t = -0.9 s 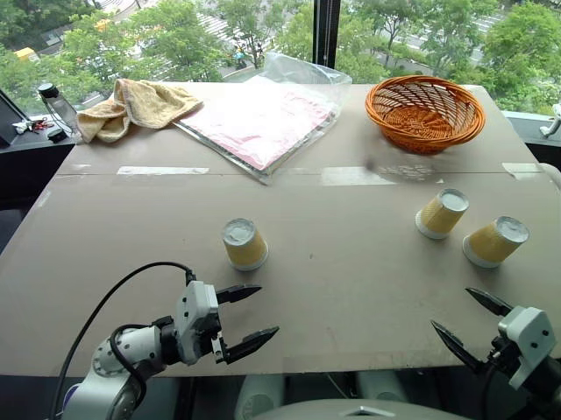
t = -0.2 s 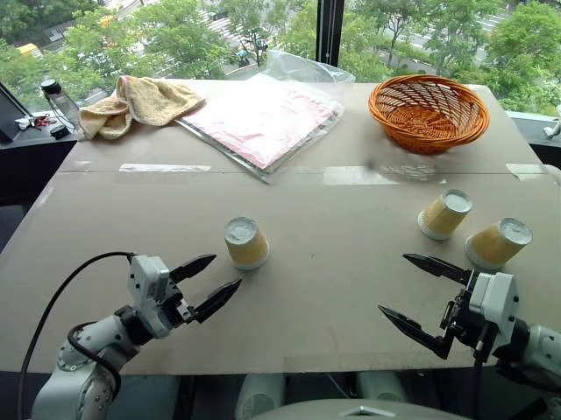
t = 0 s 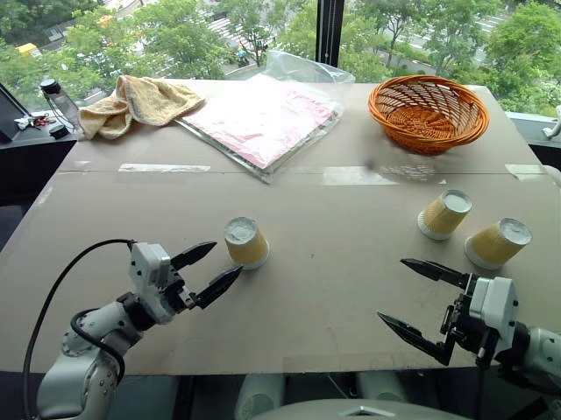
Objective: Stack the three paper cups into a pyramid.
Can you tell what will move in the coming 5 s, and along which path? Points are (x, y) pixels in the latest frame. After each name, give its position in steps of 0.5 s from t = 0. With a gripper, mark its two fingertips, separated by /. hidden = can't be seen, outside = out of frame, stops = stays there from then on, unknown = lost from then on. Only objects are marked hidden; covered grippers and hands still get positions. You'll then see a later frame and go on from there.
yellow paper cup: (245, 243) (246, 242) (292, 207) (304, 218) stops
yellow paper cup: (496, 243) (496, 243) (496, 243) (496, 243) (496, 243) (473, 240) (417, 231) (360, 223) (343, 225) stops
left gripper: (217, 242)/(243, 266) (238, 225)/(256, 239) (286, 191)/(301, 205) (293, 189)/(311, 212) (304, 217)/(309, 260) (295, 234)/(296, 283) (259, 234)/(265, 276) (224, 234)/(235, 268) (217, 232)/(229, 265) (233, 225)/(243, 261) (257, 223)/(263, 266)
right gripper: (400, 260)/(377, 312) (406, 268)/(380, 318) (430, 255)/(394, 295) (472, 240)/(421, 266) (518, 234)/(470, 239) (504, 226)/(466, 226) (437, 213)/(407, 222) (371, 200)/(349, 219) (360, 195)/(338, 220) (409, 173)/(374, 201) (464, 182)/(426, 192)

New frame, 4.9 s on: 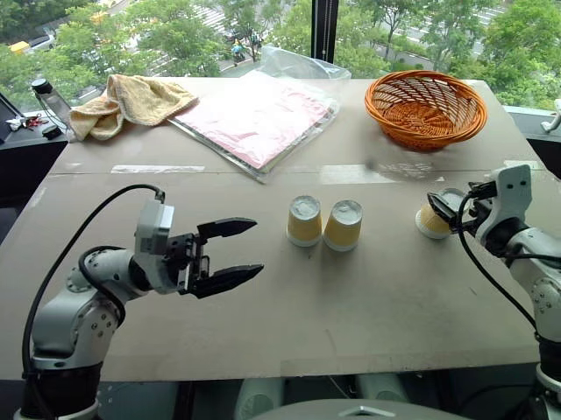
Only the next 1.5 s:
yellow paper cup: (443, 214) (431, 198) (388, 176) (347, 185)
left gripper: (258, 223)/(264, 266) (255, 224)/(261, 265) (237, 222)/(246, 258) (221, 227)/(232, 261)
right gripper: (467, 184)/(428, 193) (450, 177)/(420, 187) (409, 155)/(380, 174) (370, 156)/(343, 187)

